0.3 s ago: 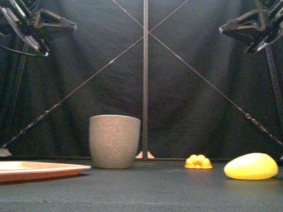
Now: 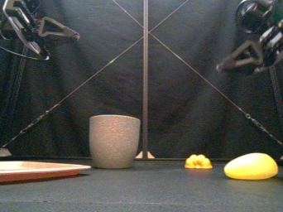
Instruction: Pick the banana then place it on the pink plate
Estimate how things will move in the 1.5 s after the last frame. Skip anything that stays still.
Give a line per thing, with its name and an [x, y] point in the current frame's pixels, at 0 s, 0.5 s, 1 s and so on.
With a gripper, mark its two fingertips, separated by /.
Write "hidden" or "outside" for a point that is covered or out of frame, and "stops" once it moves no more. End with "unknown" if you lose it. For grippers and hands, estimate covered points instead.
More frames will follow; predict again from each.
left gripper: [79, 37]/[77, 38] [80, 39]/[79, 40] [80, 41]/[79, 42] [81, 42]/[79, 43]
right gripper: [218, 67]/[218, 69] [213, 100]/[217, 104] [223, 126]/[244, 128] [232, 152]/[270, 153]

